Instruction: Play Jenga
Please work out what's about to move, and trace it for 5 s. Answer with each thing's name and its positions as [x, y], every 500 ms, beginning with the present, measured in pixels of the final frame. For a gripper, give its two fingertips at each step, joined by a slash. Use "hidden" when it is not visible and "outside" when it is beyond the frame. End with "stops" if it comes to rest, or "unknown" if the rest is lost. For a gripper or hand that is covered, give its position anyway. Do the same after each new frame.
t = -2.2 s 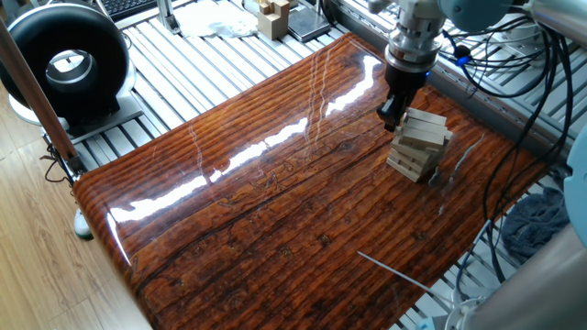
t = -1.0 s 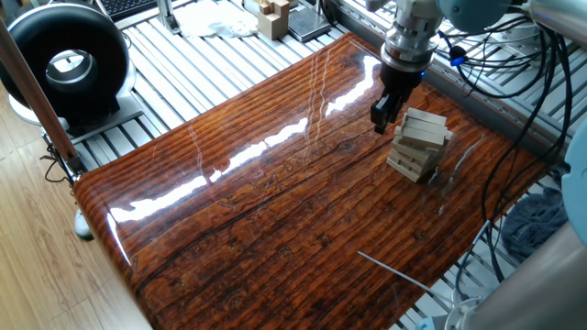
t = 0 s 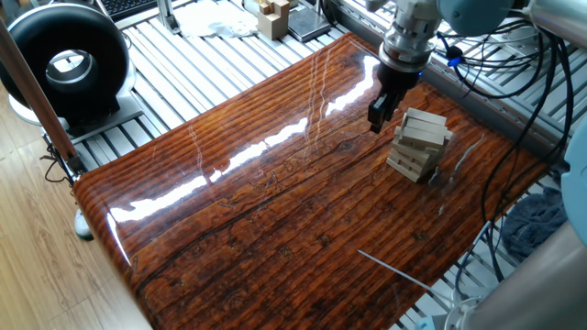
gripper: [374, 131]/[384, 120] [377, 135]/[387, 124] [382, 136]/[391, 125] [384, 137]/[393, 126] [386, 138]/[394, 127] [389, 138]/[397, 126] [392, 137]/[399, 127] [391, 136]/[397, 128] stops

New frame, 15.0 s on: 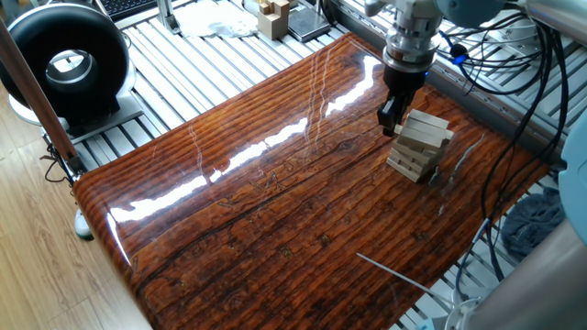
wooden Jenga block: [415, 136] [414, 136] [414, 136] [413, 135] [411, 134] [409, 133] [408, 132] [407, 132] stops

